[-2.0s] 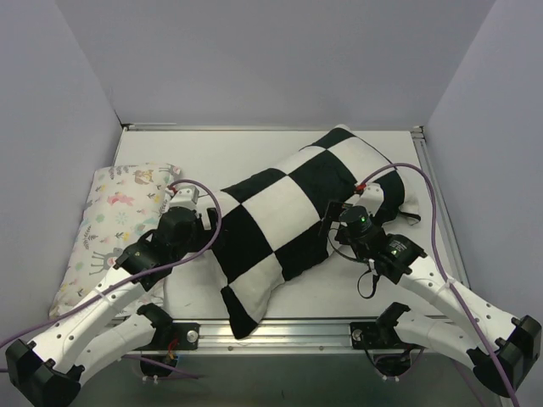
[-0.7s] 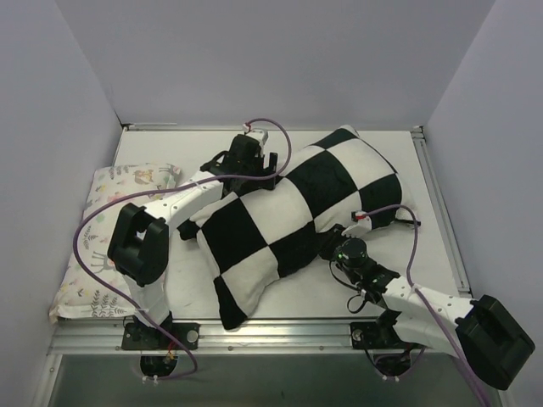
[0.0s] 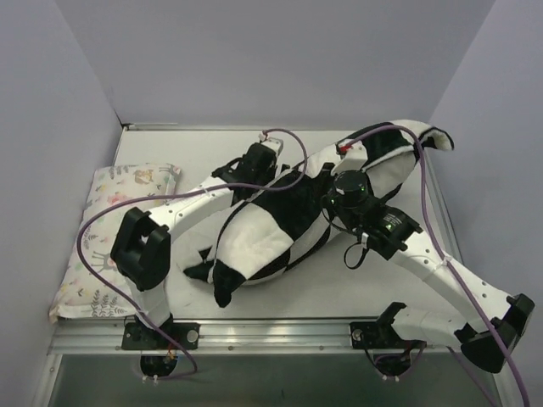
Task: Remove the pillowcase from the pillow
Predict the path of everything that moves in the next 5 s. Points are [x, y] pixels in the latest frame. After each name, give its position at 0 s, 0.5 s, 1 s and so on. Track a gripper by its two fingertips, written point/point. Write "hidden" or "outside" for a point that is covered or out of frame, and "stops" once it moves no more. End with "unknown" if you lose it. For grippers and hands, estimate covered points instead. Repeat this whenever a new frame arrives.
black and white checkered pillowcase: [305, 210] [299, 227] [283, 219] [283, 213] [281, 197] [276, 187] [270, 184] [270, 184] [269, 183] [265, 179] [265, 180]
robot's left gripper: [257, 187]/[283, 194] [206, 151]/[239, 148] [248, 224]/[277, 233] [265, 232]/[270, 233] [223, 161]/[248, 158] [250, 169]/[280, 172] [311, 194]/[340, 205] [310, 191]/[325, 196] [304, 185]/[304, 185] [256, 181]/[256, 181] [262, 192]/[262, 192]
robot's right gripper: [310, 182]/[310, 182] [281, 175]/[281, 175] [282, 142]/[309, 149] [326, 172]/[334, 175] [299, 198]/[300, 199] [288, 190]/[313, 194] [347, 205]/[368, 220] [344, 203]/[361, 218] [316, 202]/[340, 211] [343, 208]/[343, 208] [323, 209]/[349, 216]

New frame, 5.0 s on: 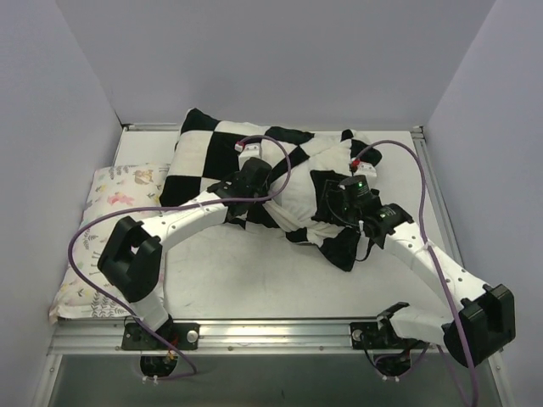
black and white checkered pillowcase: [265, 181] [263, 180] [257, 177] [256, 177] [256, 177] [257, 177] [258, 175] [252, 169] [245, 163] [246, 161] [259, 163]
plain white pillow: [267, 181] [266, 180] [262, 178] [261, 178] [261, 178] [261, 178] [261, 174] [256, 167] [249, 161] [251, 159] [262, 160]
robot's left gripper: [263, 193]/[263, 193] [261, 191]/[261, 191] [242, 195]/[242, 195] [251, 195]/[269, 196] [287, 190]/[318, 198] [296, 209]/[316, 212] [303, 180]/[303, 180] [290, 172]/[290, 172] [282, 159]/[282, 159] [293, 154]/[293, 154] [306, 153]/[306, 153]
robot's right gripper: [320, 208]/[348, 214] [338, 209]/[339, 209] [342, 221]/[343, 221] [331, 221]/[331, 221] [331, 221]/[331, 221] [331, 222]/[332, 222] [325, 217]/[326, 217] [321, 220]/[322, 220] [316, 218]/[316, 218] [314, 212]/[332, 217] [312, 208]/[337, 217]

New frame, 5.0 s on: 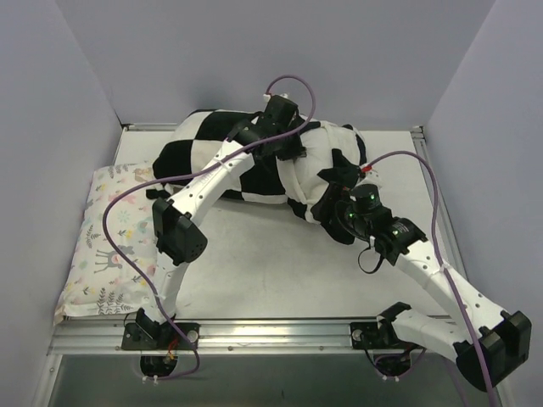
black and white checkered pillowcase: [259, 163] [261, 163] [263, 162] [266, 155] [260, 172] [257, 181] [256, 182] [257, 175] [254, 173] [247, 178] [240, 184]
plain white pillow: [262, 160] [266, 160] [267, 159] [269, 152] [265, 172] [262, 180] [262, 181] [266, 173] [267, 171] [263, 187] [256, 205]
robot's left gripper: [306, 153]/[306, 153] [308, 154]/[308, 154] [303, 152]/[303, 152] [288, 134]/[288, 134] [289, 171]/[289, 171] [301, 183]/[301, 183] [307, 181]/[307, 181] [299, 156]/[299, 156] [294, 153]/[294, 153] [274, 223]/[274, 223] [260, 246]/[260, 246]
robot's right gripper: [312, 209]/[336, 217] [338, 212]/[338, 212] [338, 212]/[339, 212] [344, 218]/[344, 218] [346, 209]/[347, 210] [340, 206]/[358, 215] [334, 218]/[343, 221] [350, 216]/[350, 217] [350, 219]/[350, 219] [347, 210]/[351, 213] [332, 222]/[351, 228]

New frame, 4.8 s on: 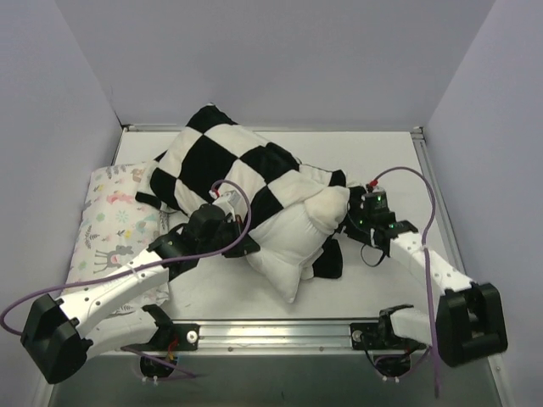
black and white checkered pillowcase: [240, 184] [240, 185] [239, 188] [233, 197] [231, 198] [231, 198] [228, 194] [231, 194] [237, 197] [248, 198] [247, 198]
plain white pillow: [256, 204] [256, 205] [257, 208] [253, 219] [253, 222] [253, 222] [253, 223] [261, 225] [271, 221] [282, 209] [282, 213]
robot's left gripper: [259, 247]/[259, 247] [264, 246]/[264, 246] [261, 242]/[261, 242] [243, 252]/[243, 252] [237, 256]/[257, 257] [274, 254]/[306, 265] [289, 253]/[289, 253] [308, 279]/[308, 279] [324, 250]/[324, 250] [347, 206]/[364, 211] [292, 190]/[317, 191]
robot's right gripper: [332, 226]/[348, 232] [320, 222]/[344, 223] [343, 207]/[345, 207] [349, 207]/[349, 207] [321, 212]/[321, 212] [315, 211]/[315, 211] [314, 210]/[315, 210] [307, 170]/[307, 170] [310, 147]/[333, 155] [355, 158]/[381, 170] [329, 222]/[357, 226]

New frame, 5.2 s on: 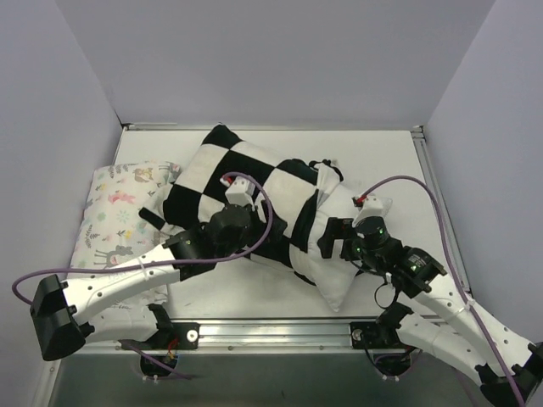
black and white checkered pillowcase: [246, 198] [246, 198] [246, 196] [241, 201] [238, 201] [235, 190] [242, 179] [249, 173] [249, 174] [254, 174] [261, 169]
plain white pillow: [282, 215] [282, 214] [281, 214] [275, 210] [285, 204] [291, 194] [296, 186] [299, 182] [298, 179] [301, 177] [305, 178]
robot's left gripper: [263, 224]/[287, 224] [268, 247]/[289, 249] [276, 241]/[276, 241] [263, 197]/[263, 197] [284, 180]/[284, 180] [234, 169]/[234, 169] [257, 152]/[257, 152] [261, 148]/[261, 148] [261, 147]/[268, 148] [254, 137]/[282, 142] [246, 175]/[275, 180]
robot's right gripper: [318, 242]/[347, 241] [319, 256]/[348, 252] [313, 262]/[340, 256] [329, 212]/[329, 212] [359, 202]/[359, 202] [357, 192]/[357, 193] [347, 168]/[375, 177] [348, 203]/[378, 209] [343, 199]/[347, 200] [354, 184]/[356, 184] [358, 191]/[359, 192]

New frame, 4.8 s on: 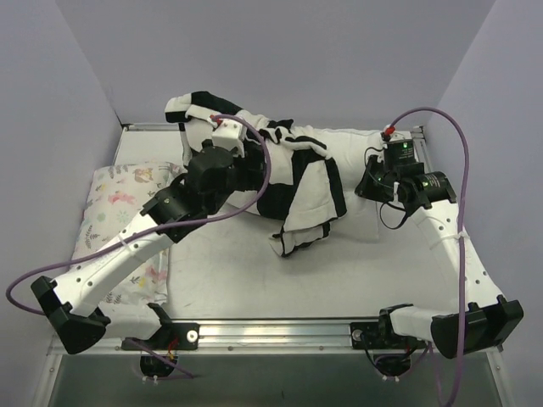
black and white checkered pillowcase: [260, 170] [263, 168] [266, 173] [279, 186] [278, 182] [272, 181] [254, 186] [254, 187] [255, 187] [259, 188] [261, 188]
plain white pillow: [305, 178] [305, 178] [304, 184] [314, 192] [316, 196] [316, 197] [320, 200] [322, 204] [323, 204] [326, 201] [327, 201]
robot's left gripper: [237, 162]/[269, 166] [255, 180]/[276, 183] [217, 164]/[217, 164] [232, 177]/[253, 178] [290, 196]/[315, 206] [285, 190]/[285, 190] [211, 178]/[211, 178] [232, 191]/[232, 191] [236, 194]/[240, 194] [190, 193]/[216, 185] [210, 203]/[220, 200]
robot's right gripper: [358, 190]/[359, 191] [358, 192]/[360, 193] [363, 189]/[365, 190] [380, 193]/[382, 194] [378, 197]/[380, 197] [379, 196]/[380, 196] [379, 193]/[381, 194] [332, 192]/[366, 192] [316, 213]/[326, 211] [328, 202]/[329, 202] [331, 203]/[332, 203]

